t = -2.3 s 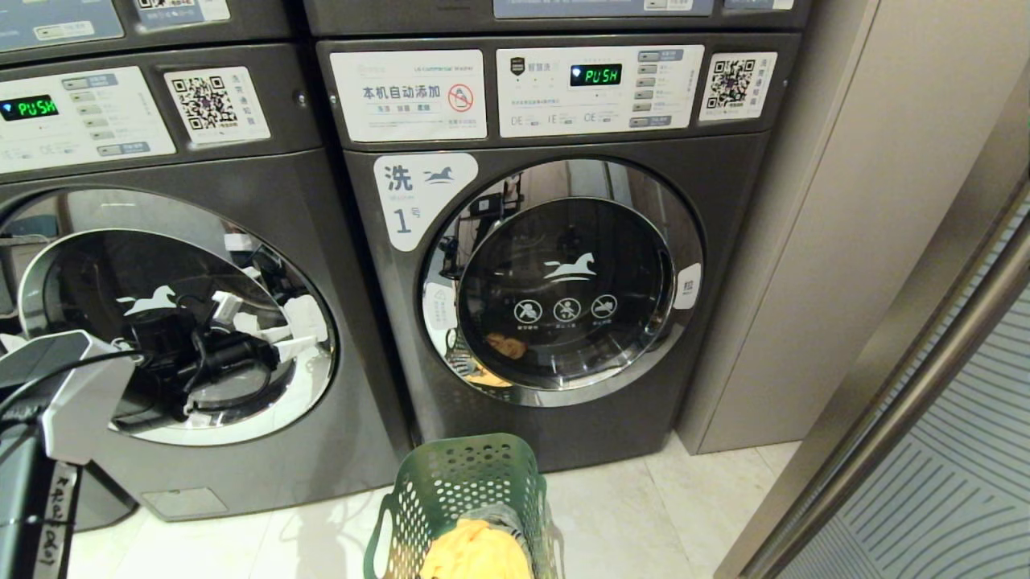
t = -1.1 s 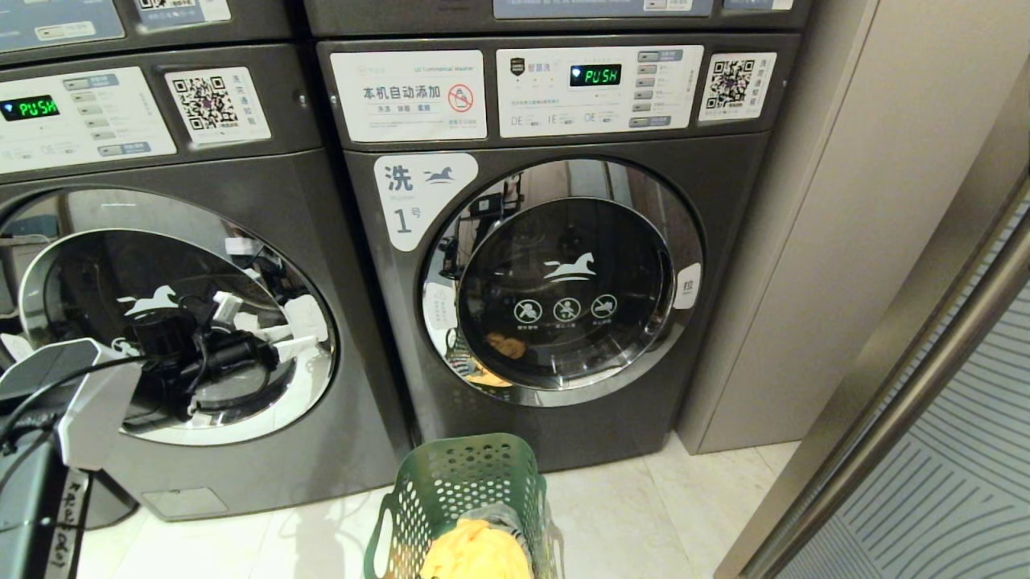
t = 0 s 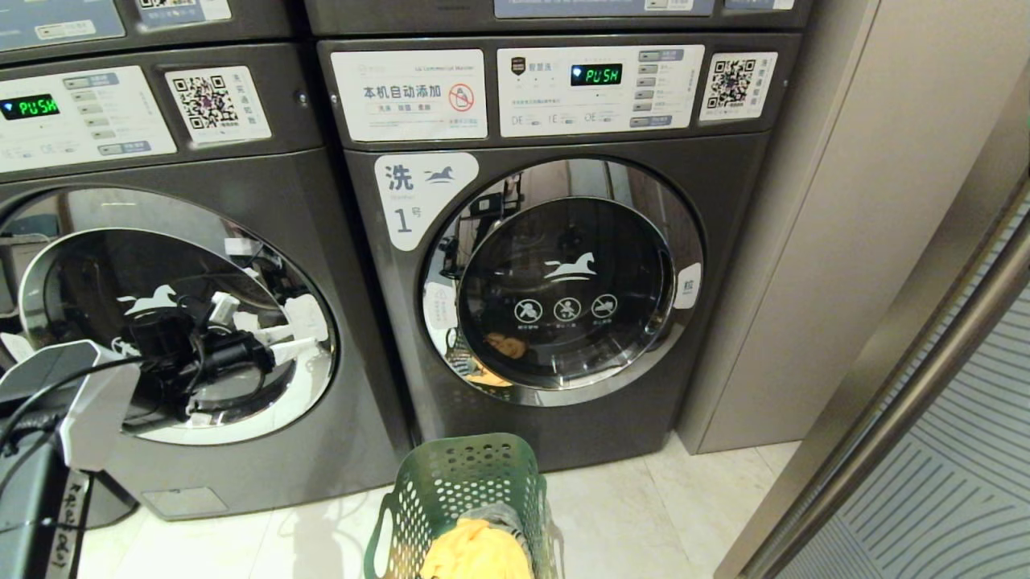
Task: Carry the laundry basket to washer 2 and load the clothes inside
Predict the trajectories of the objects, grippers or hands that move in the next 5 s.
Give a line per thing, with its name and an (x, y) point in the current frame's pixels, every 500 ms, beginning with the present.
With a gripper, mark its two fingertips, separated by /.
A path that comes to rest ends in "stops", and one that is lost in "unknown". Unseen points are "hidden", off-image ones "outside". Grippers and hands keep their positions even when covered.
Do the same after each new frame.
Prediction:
round glass washer door: (164, 315) (164, 315) (164, 315) (164, 315) (165, 316) (163, 318) (152, 323) (131, 341) (84, 392) (33, 434) (0, 455)
robot's left gripper: (303, 328)/(319, 342) (317, 327)/(334, 342) (333, 328)/(348, 344) (339, 328)/(351, 345) (342, 332)/(351, 352) (339, 336)/(347, 357) (254, 337)/(265, 353) (92, 335)/(111, 349) outside (42, 229)/(72, 230) (84, 490)/(88, 490)

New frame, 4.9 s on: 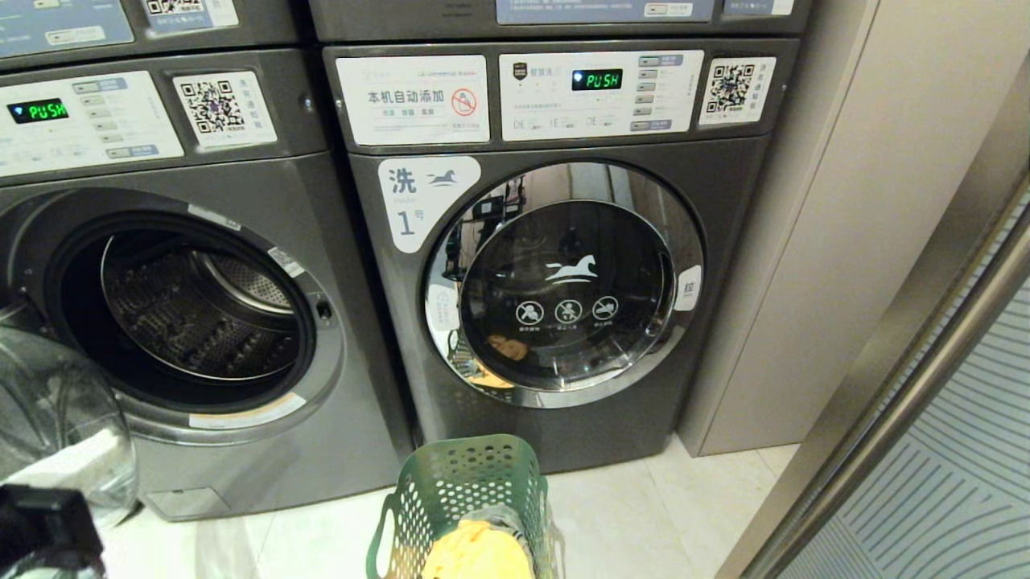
round glass washer door: (0, 454) (0, 458) (0, 458) (2, 453) (7, 449) (18, 445) (27, 440) (23, 442) (9, 450) (0, 454) (0, 447)
robot's left gripper: (112, 440)/(116, 440) outside outside outside outside (43, 354)/(47, 353) (6, 396)/(10, 395) outside outside outside outside

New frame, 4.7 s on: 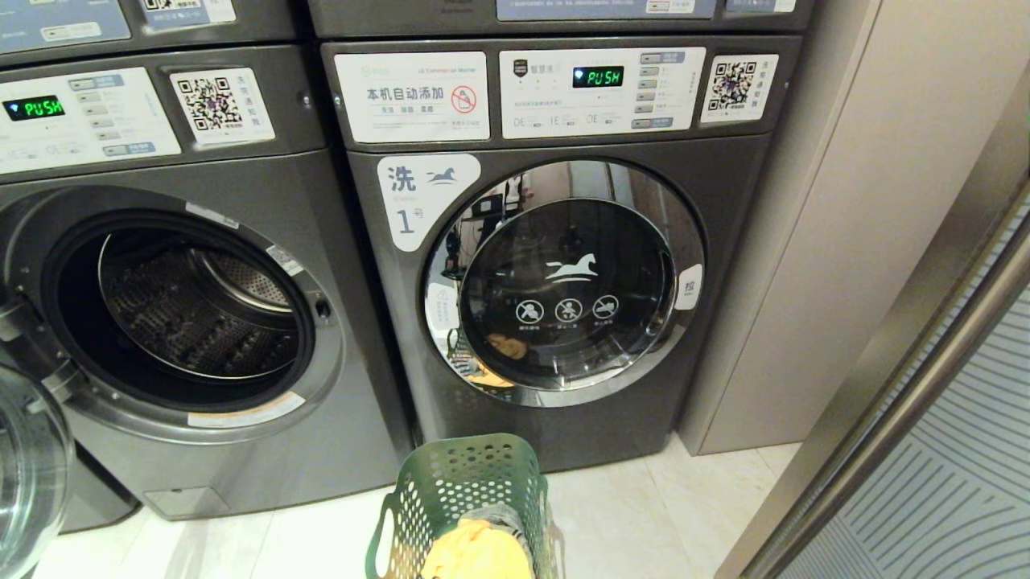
round glass washer door: (0, 452) (0, 443) (0, 440) (0, 436) (0, 430) (0, 424) (0, 414) (0, 405) stops
robot's left gripper: outside outside outside outside outside outside (97, 443)/(101, 442) outside outside outside outside

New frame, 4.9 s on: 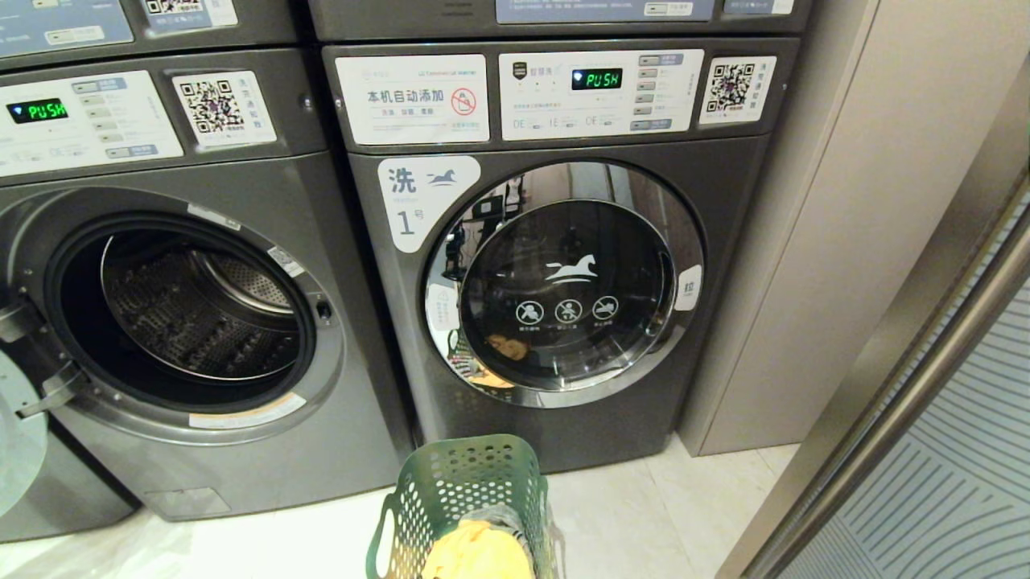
round glass washer door: (0, 405) (0, 405) (0, 402) (19, 367) (102, 298) (103, 298) (109, 299) (136, 299) (175, 299) (214, 299) (233, 299)

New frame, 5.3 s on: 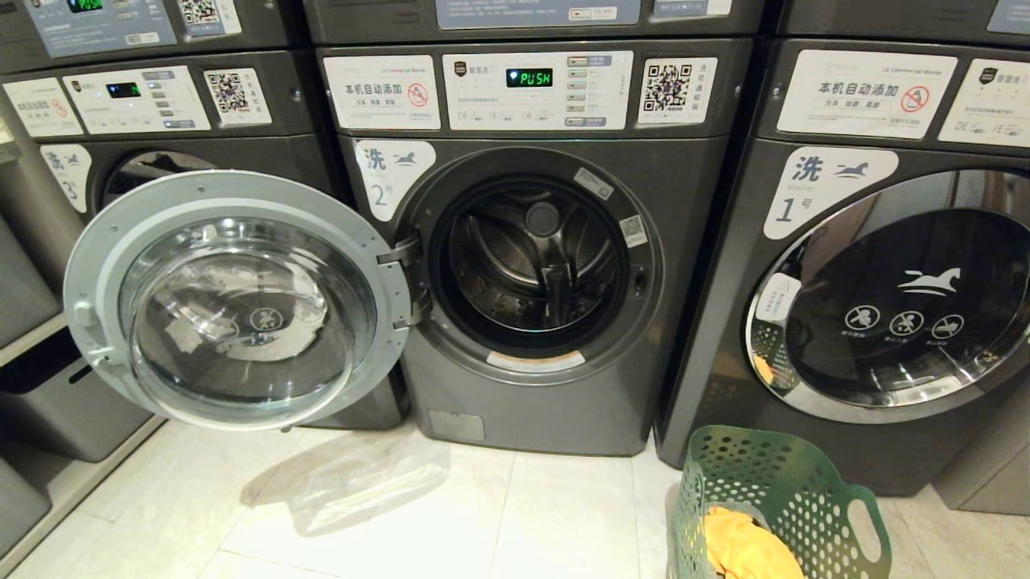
round glass washer door: (240, 299) (206, 329) (173, 364) (148, 397) (145, 399) (68, 449) (63, 452) (63, 452) (56, 451) (40, 450) (19, 454)

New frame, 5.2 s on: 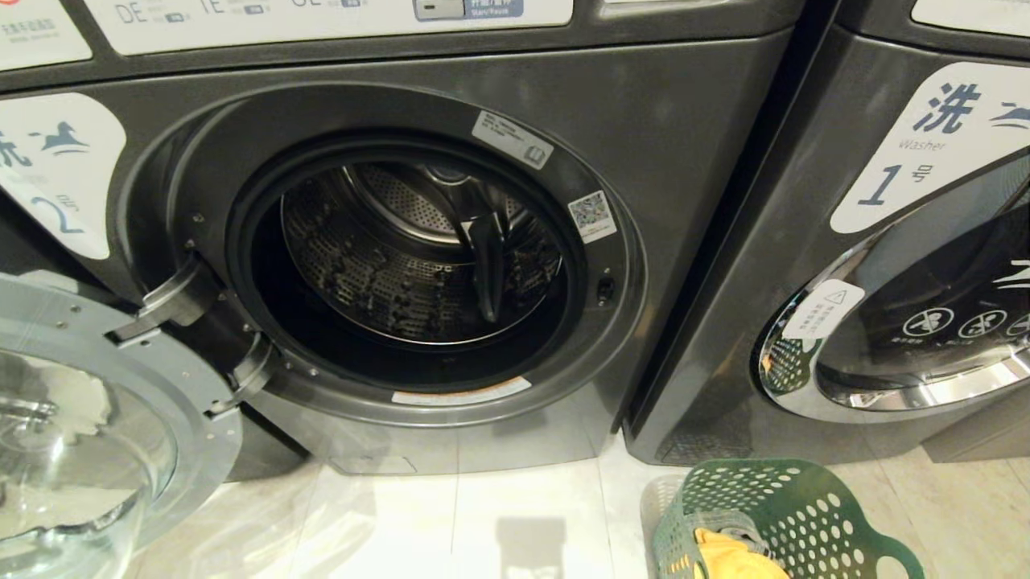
round glass washer door: (10, 455) (5, 476) (0, 493) (0, 492) (3, 498) (27, 491) (48, 486) stops

